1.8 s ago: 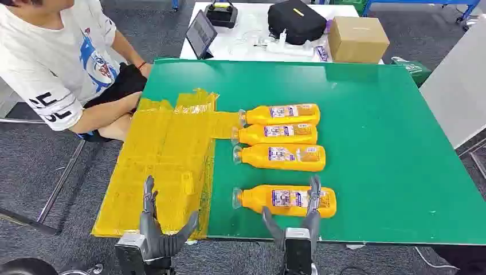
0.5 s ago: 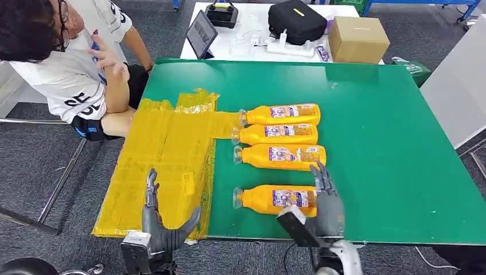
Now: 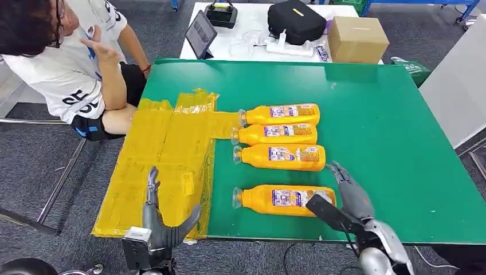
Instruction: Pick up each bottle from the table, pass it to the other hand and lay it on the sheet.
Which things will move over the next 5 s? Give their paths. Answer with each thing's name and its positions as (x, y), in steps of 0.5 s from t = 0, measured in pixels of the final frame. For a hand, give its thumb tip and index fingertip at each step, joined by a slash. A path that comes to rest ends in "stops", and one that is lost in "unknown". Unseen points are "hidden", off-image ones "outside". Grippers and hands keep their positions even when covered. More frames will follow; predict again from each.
orange detergent bottle: (286, 201) (284, 191) (283, 190) (283, 190) (283, 190) (280, 190) (272, 192) (268, 193) (269, 196) stops
left robot hand: (198, 205)/(154, 167) (202, 200)/(160, 162) (206, 199)/(166, 159) (210, 199)/(172, 158) (213, 199)/(176, 159) (213, 199)/(176, 159) (213, 199)/(176, 160) (212, 200)/(175, 161) (210, 201)/(173, 162) (212, 200)/(176, 161) (213, 200)/(177, 160)
right robot hand: (310, 204)/(331, 163) (305, 200)/(315, 154) (300, 199)/(301, 153) (309, 203)/(301, 159) (327, 210)/(315, 168) (322, 211)/(314, 168) (308, 209)/(304, 167) (305, 205)/(301, 161) (308, 196)/(305, 150) (291, 189)/(286, 144) (274, 186)/(267, 142)
human hand on the left: (80, 40)/(97, 27) (91, 19)/(108, 11) (100, 17)/(114, 6) (101, 20)/(112, 7) (89, 26)/(102, 11) (78, 33)/(98, 12) (76, 36)/(99, 13) (85, 36)/(104, 14) (98, 32)/(105, 23) (96, 29)/(103, 25) (89, 26)/(96, 21)
human hand on the right: (147, 74)/(150, 77) (145, 77)/(150, 79) (145, 77)/(150, 79) (163, 55)/(168, 55) (190, 28)/(194, 21) (181, 42)/(187, 34) (158, 64)/(166, 63) (148, 74)/(152, 76) outside outside outside

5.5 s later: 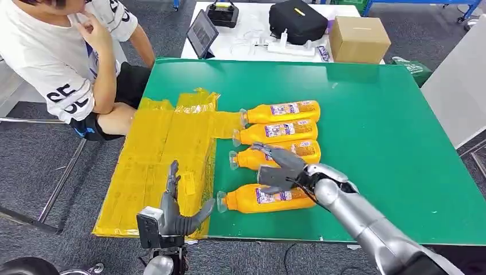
orange detergent bottle: (270, 198) (269, 197) (269, 196) (266, 196) (256, 195) (249, 191) (258, 172) (266, 153) (265, 144) (225, 170) (200, 187)
left robot hand: (212, 199)/(175, 160) (210, 199)/(174, 161) (209, 198)/(172, 162) (207, 198)/(170, 163) (207, 199)/(171, 163) (207, 199)/(172, 162) (207, 199)/(178, 161) (208, 199)/(183, 160) (209, 199)/(189, 159) (210, 202)/(198, 154) (210, 202)/(203, 151)
right robot hand: (261, 191)/(251, 145) (271, 197)/(265, 154) (281, 204)/(279, 162) (288, 210)/(289, 170) (282, 210)/(281, 175) (278, 209)/(278, 178) (280, 200)/(291, 168) (281, 192)/(305, 159) (276, 190)/(307, 155) (244, 212)/(265, 173) (224, 225)/(239, 184)
human hand on the left: (75, 24)/(84, 12) (75, 24)/(83, 15) (75, 24)/(82, 18) (74, 25)/(80, 21) (70, 27)/(76, 22) (67, 28)/(72, 23) (67, 30)/(72, 23) (66, 31)/(72, 23) (69, 32)/(75, 24) (85, 35)/(95, 28) (173, 118)/(191, 111)

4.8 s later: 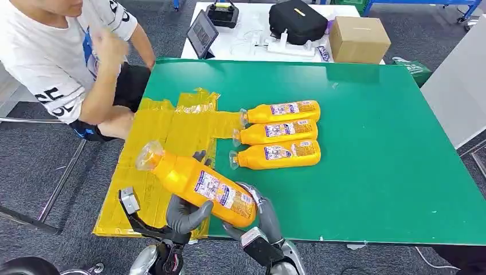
orange detergent bottle: (200, 186) (202, 190) (204, 196) (200, 197) (192, 190) (182, 172) (172, 155) (165, 149) (163, 158) (162, 165) (162, 165)
orange detergent bottle: (276, 155) (282, 167) (292, 191) (292, 198) stops
left robot hand: (210, 203)/(203, 151) (214, 204)/(206, 153) (220, 206)/(211, 162) (216, 203)/(208, 168) (205, 194)/(196, 162) (192, 182)/(192, 149) (179, 170)/(187, 136) (173, 167)/(183, 131) (176, 177)/(183, 138) (175, 178)/(173, 139) (156, 146)/(126, 113)
right robot hand: (225, 225)/(239, 184) (221, 228)/(238, 189) (214, 236)/(234, 196) (213, 237)/(229, 187) (231, 216)/(246, 174) (262, 186)/(278, 154) (293, 155)/(310, 134) (302, 144)/(325, 122) (277, 161)/(315, 123) (255, 177)/(302, 125) (240, 183)/(280, 132)
human hand on the left: (95, 37)/(106, 31) (221, 170)/(241, 165) (240, 195)/(256, 193) (223, 169)/(237, 166) (144, 53)/(156, 58) (95, 34)/(106, 36) (46, 15)/(57, 13) (38, 23)/(47, 21) (92, 72)/(97, 73) (134, 113)/(137, 117) (132, 122)/(135, 128)

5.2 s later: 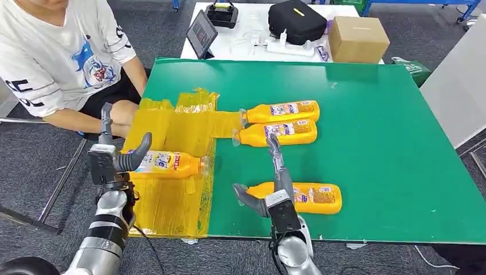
orange detergent bottle: (162, 165) (162, 165) (162, 165) (162, 165) (169, 127) (174, 99) stops
orange detergent bottle: (292, 198) (292, 198) (292, 198) (294, 191) (296, 183) (304, 179) (306, 175) (289, 161) (286, 128) (311, 118) (288, 141)
left robot hand: (149, 134)/(107, 103) (152, 144)/(105, 114) (156, 155)/(102, 124) (168, 159)/(115, 126) (179, 159)/(132, 124) (185, 158)/(142, 124) (189, 158)/(148, 125) (188, 161)/(148, 128) (184, 165)/(143, 134) (189, 169)/(157, 134) (204, 178)/(186, 134)
right robot hand: (235, 185)/(271, 134) (261, 193)/(286, 145) (287, 201)/(301, 156) (298, 200)/(305, 156) (301, 195)/(303, 153) (315, 196)/(303, 158) (319, 194)/(303, 161) (303, 179)/(295, 149) (290, 154)/(307, 123) (297, 147)/(337, 119) (277, 169)/(311, 143)
human hand on the left: (131, 125)/(134, 132) (124, 113)/(126, 119) (117, 100)/(118, 106) (127, 126)/(119, 145) (143, 113)/(135, 130) (140, 100)/(137, 113) (132, 119)/(129, 130) (128, 131)/(126, 139) stops

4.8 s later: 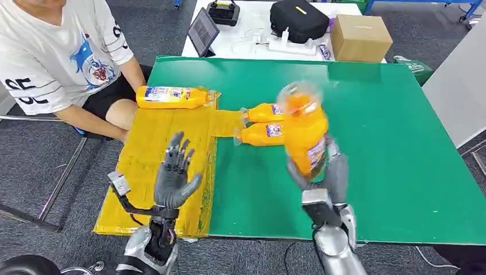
orange detergent bottle: (305, 133) (263, 153) (222, 172) (210, 176) (205, 180) (203, 182) (174, 163) (159, 152) (166, 155) (159, 163) (161, 164)
orange detergent bottle: (276, 133) (276, 133) (276, 133) (276, 133) (276, 133) (276, 133) (276, 133) (276, 133) (276, 133) (284, 172) (292, 193)
left robot hand: (200, 175)/(181, 132) (211, 183)/(195, 136) (223, 192)/(209, 140) (223, 193)/(210, 144) (219, 189)/(210, 154) (217, 188)/(209, 155) (193, 165)/(164, 148) (179, 157)/(156, 144) (182, 170)/(194, 144) (178, 183)/(190, 153) (180, 185)/(178, 146)
right robot hand: (289, 160)/(328, 137) (258, 183)/(285, 152) (226, 205)/(242, 166) (215, 210)/(229, 171) (208, 211)/(224, 176) (205, 215)/(221, 174) (227, 203)/(244, 155) (271, 169)/(289, 133) (317, 129)/(336, 112) (314, 125)/(331, 109) (295, 128)/(305, 112)
human hand on the left: (129, 133)/(127, 141) (129, 133)/(126, 141) (129, 134)/(126, 141) (129, 134)/(126, 141) (129, 134)/(126, 141) (129, 134)/(126, 141) (130, 133)/(127, 142) (164, 130)/(168, 134) (221, 128)/(238, 122) (251, 160)/(253, 176) (254, 184)/(258, 201)

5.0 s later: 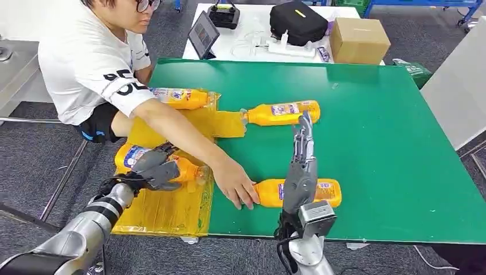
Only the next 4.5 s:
orange detergent bottle: (161, 164) (160, 164) (159, 163) (159, 163) (159, 163) (159, 163) (159, 163) (160, 162) (160, 161) (170, 116)
orange detergent bottle: (292, 193) (292, 192) (292, 192) (292, 192) (294, 190) (300, 184) (307, 178) (307, 177) (307, 177) (310, 182)
left robot hand: (180, 185)/(178, 146) (174, 168)/(159, 134) (145, 145)/(99, 120) (141, 150)/(80, 125) (155, 160)/(101, 132) (168, 160)/(120, 131) (181, 161)/(138, 129) (180, 164)/(138, 132) stops
right robot hand: (295, 128)/(305, 112) (271, 149)/(282, 115) (254, 180)/(273, 129) (269, 191)/(288, 144) (291, 197)/(299, 156) (300, 195)/(300, 157) (310, 194)/(301, 157) (312, 193)/(304, 156) (315, 193)/(306, 154) (321, 203)/(310, 162)
human hand on the left: (254, 184)/(258, 201) (201, 115)/(206, 129) (135, 108)/(130, 121) (131, 119)/(127, 132) (125, 137)/(123, 142) (123, 140)/(121, 146) (120, 144)/(118, 150) (126, 139)/(124, 150) (133, 135)/(131, 150) (135, 104)/(137, 114)
human hand on the right: outside outside outside outside (131, 107)/(136, 110) (126, 111)/(134, 113) (121, 115)/(131, 116) (123, 118)/(131, 120) (124, 120)/(131, 123) (118, 108)/(122, 115)

